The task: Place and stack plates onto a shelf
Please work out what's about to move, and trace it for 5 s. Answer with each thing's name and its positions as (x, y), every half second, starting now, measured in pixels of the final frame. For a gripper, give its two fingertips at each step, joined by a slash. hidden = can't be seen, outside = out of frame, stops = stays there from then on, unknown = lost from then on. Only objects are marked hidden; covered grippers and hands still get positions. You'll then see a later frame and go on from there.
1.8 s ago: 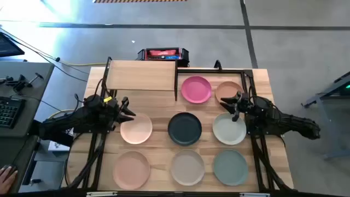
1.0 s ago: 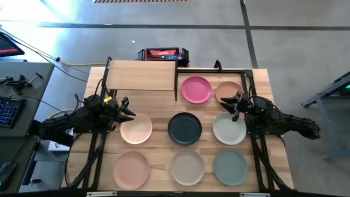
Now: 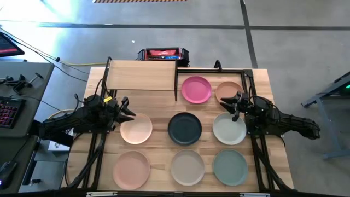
robot's left gripper: (136, 116)/(134, 119) (136, 116)/(134, 119) (136, 116)/(134, 119) (138, 108)/(137, 110) (134, 94)/(134, 95) (132, 89)/(131, 91) (123, 84)/(122, 85) (121, 79)/(120, 81) (129, 80)/(128, 82) (134, 80)/(134, 81) (135, 82)/(136, 84)
robot's right gripper: (220, 103)/(220, 99) (220, 103)/(220, 100) (220, 103)/(220, 100) (220, 103)/(220, 100) (220, 103)/(220, 99) (222, 97)/(223, 95) (232, 90)/(232, 87) (232, 87)/(233, 81) (213, 87)/(215, 80) (202, 92)/(203, 85) (196, 102)/(197, 95)

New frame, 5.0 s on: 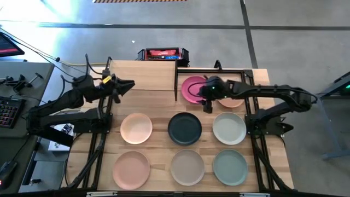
magenta plate: (196, 90) (196, 90) (196, 90) (196, 90) (197, 89) (200, 89) (202, 85) (201, 71) (200, 56) (195, 45) (187, 42)
robot's right gripper: (196, 102)/(197, 95) (196, 107)/(196, 101) (196, 107)/(196, 101) (197, 104)/(197, 100) (198, 103)/(198, 102) (200, 102)/(200, 102) (201, 96)/(201, 96) (201, 87)/(201, 87) (197, 70)/(197, 70) (192, 61)/(192, 61) (184, 58)/(184, 58)

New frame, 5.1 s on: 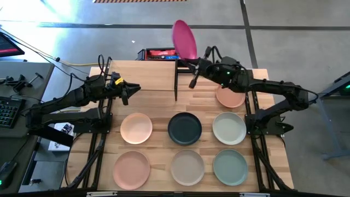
magenta plate: (185, 42) (169, 53) (156, 63) (154, 70) (154, 73) (156, 72) stops
robot's left gripper: (140, 86)/(141, 87) (140, 85)/(141, 87) (139, 88)/(140, 90) (139, 90)/(140, 92) (139, 90)/(140, 93) (139, 90)/(140, 93) (139, 90)/(140, 93) (139, 90)/(140, 92) (139, 90)/(140, 92) (140, 95)/(141, 98) (144, 117)/(143, 119)
robot's right gripper: (181, 61)/(181, 61) (166, 74)/(166, 74) (157, 79)/(157, 79) (156, 83)/(156, 83) (157, 87)/(157, 87) (158, 86)/(158, 86) (159, 88)/(159, 87) (159, 88)/(159, 85) (166, 90)/(165, 88) (182, 106)/(181, 104) (186, 119)/(186, 117)

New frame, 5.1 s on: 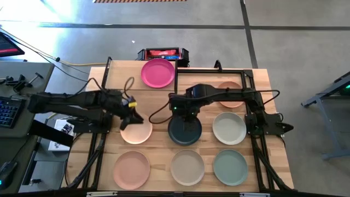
dusty pink plate: (131, 170) (131, 170) (131, 170) (131, 170) (131, 171) (131, 171) (131, 172) (131, 172) (132, 172) (136, 174) (142, 165)
robot's left gripper: (143, 122)/(143, 124) (140, 143)/(139, 146) (137, 152)/(136, 155) (137, 152)/(137, 155) (137, 151)/(137, 155) (136, 151)/(136, 155) (136, 152)/(136, 155) (135, 151)/(135, 154) (135, 152)/(135, 155) (134, 155)/(134, 155) (138, 150)/(138, 150)
robot's right gripper: (186, 120)/(186, 118) (192, 132)/(192, 129) (192, 138)/(192, 136) (192, 139)/(191, 137) (191, 139)/(191, 137) (191, 139)/(191, 137) (191, 139)/(190, 137) (191, 139)/(190, 137) (191, 139)/(190, 137) (191, 139)/(191, 137) (192, 133)/(192, 130)

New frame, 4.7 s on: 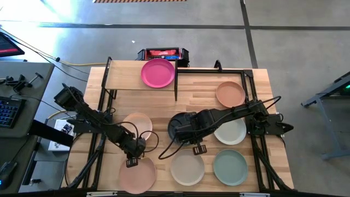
dusty pink plate: (137, 175) (144, 158) (152, 140) (155, 114) (155, 95) (153, 83) (155, 75) (158, 71) (161, 71) stops
robot's left gripper: (136, 156)/(136, 156) (140, 145)/(140, 145) (143, 127)/(143, 127) (142, 102)/(142, 102) (140, 85)/(140, 85) (137, 75)/(137, 75) (138, 69)/(138, 69) (142, 65)/(142, 65) (145, 65)/(145, 65) (145, 65)/(146, 65) (146, 65)/(148, 67)
robot's right gripper: (191, 137)/(191, 134) (192, 131)/(192, 128) (193, 117)/(193, 114) (187, 102)/(188, 99) (174, 80)/(175, 78) (169, 63)/(171, 60) (168, 60)/(170, 55) (171, 63)/(173, 58) (173, 63)/(175, 59) (174, 61)/(174, 60) (175, 60)/(175, 60)

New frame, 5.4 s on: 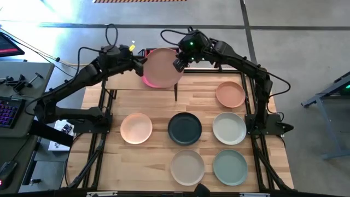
dusty pink plate: (163, 68) (167, 56) (163, 61) (160, 67) (158, 71) stops
robot's left gripper: (144, 56)/(146, 58) (142, 53)/(145, 54) (143, 54)/(145, 56) (143, 55)/(145, 57) (143, 57)/(145, 59) (142, 56)/(145, 58) (142, 56)/(144, 58) (141, 66)/(143, 67) (143, 81)/(145, 83) (144, 92)/(146, 95) (144, 97)/(145, 100)
robot's right gripper: (177, 56)/(177, 56) (180, 45)/(180, 45) (175, 50)/(175, 50) (171, 60)/(171, 60) (170, 63)/(170, 63) (169, 62)/(171, 62) (168, 64)/(170, 63) (179, 93)/(181, 91) (186, 109)/(187, 106) (186, 113)/(188, 109) (189, 117)/(190, 114)

